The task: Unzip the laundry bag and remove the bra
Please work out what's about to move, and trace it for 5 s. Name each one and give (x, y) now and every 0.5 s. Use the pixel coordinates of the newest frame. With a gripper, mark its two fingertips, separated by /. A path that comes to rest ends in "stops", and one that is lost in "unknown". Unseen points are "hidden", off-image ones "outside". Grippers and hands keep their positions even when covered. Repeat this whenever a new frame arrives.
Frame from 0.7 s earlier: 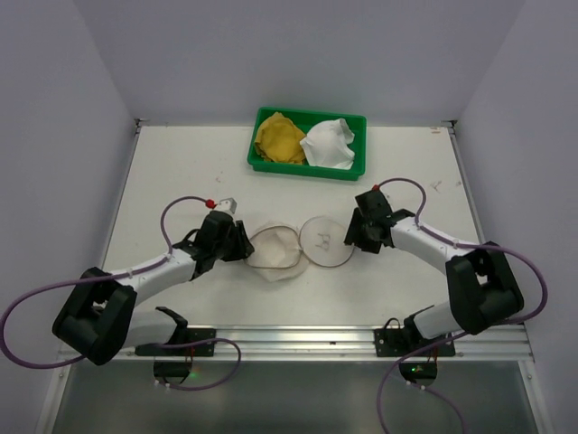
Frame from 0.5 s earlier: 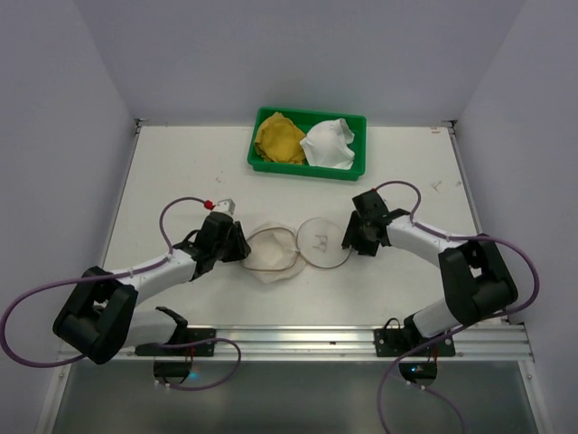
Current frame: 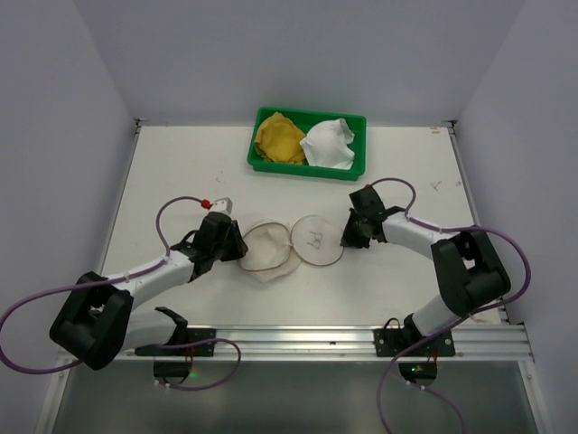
round white mesh laundry bag: (290, 246) (296, 238) (289, 244) (285, 254) (280, 254) (276, 254) (276, 256) (278, 259) (288, 265) (291, 260) (292, 257)
robot's left gripper: (240, 249)/(246, 248) (257, 245)/(262, 245) (269, 245)/(272, 244) (259, 254)/(267, 253) (236, 255)/(252, 250) (224, 259)/(243, 252) (242, 263)/(244, 262) (250, 256)/(250, 256) (240, 254)/(252, 250) (213, 257)/(239, 246) (197, 221)/(225, 210)
robot's right gripper: (343, 243)/(343, 243) (340, 219)/(340, 219) (297, 232)/(297, 232) (267, 258)/(267, 258) (264, 265)/(264, 265) (263, 266)/(263, 266) (260, 256)/(260, 256) (260, 276)/(260, 276) (257, 278)/(258, 277) (251, 276)/(264, 266) (276, 211)/(303, 202)

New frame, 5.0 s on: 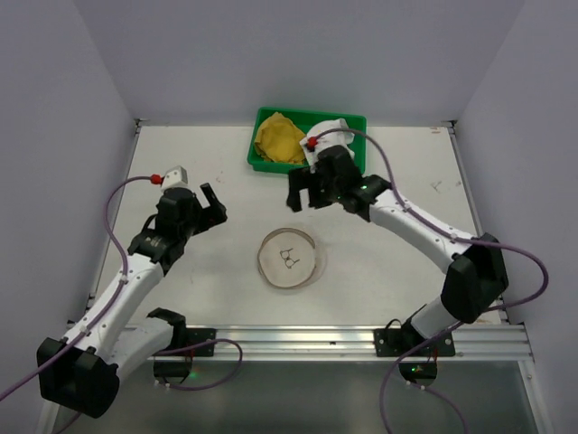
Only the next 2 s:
robot's left gripper: (195, 220)/(223, 209) (151, 196)/(183, 182) (91, 188)/(133, 172) (83, 198)/(126, 183) (93, 199)/(135, 185)
robot's right gripper: (288, 203)/(316, 196) (421, 167)/(454, 182) (461, 196)/(500, 207) (462, 213)/(503, 218) (457, 215)/(498, 220)

